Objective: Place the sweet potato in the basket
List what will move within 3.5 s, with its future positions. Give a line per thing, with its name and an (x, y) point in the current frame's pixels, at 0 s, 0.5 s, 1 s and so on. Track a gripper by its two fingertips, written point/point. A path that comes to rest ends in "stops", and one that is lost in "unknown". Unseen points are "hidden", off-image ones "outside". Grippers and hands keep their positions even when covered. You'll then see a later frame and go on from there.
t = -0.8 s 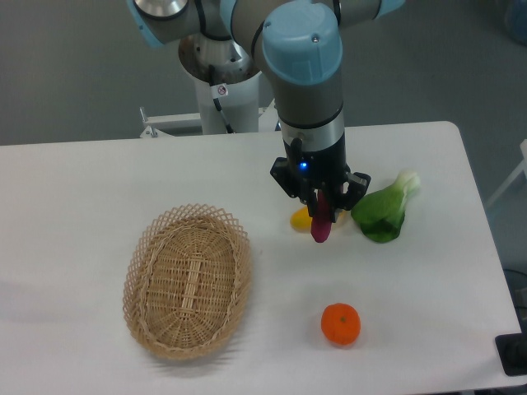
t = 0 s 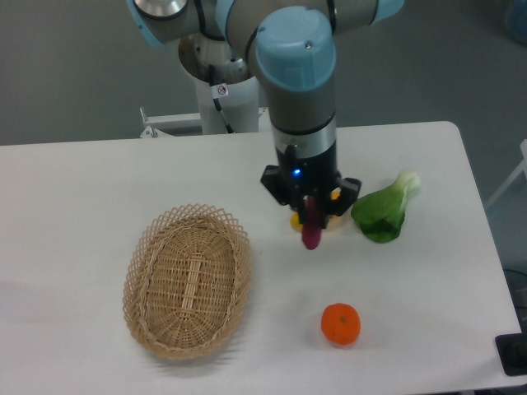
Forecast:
purple sweet potato: (312, 223) (252, 258) (192, 292) (191, 293) (181, 292) (176, 290) stops
gripper: (323, 222)/(307, 219) (240, 257)/(224, 255) (198, 294)/(183, 291) (201, 299)/(185, 295) (217, 299)/(173, 290) (306, 282)/(255, 276) (382, 221)/(330, 203) (390, 198)/(343, 173)

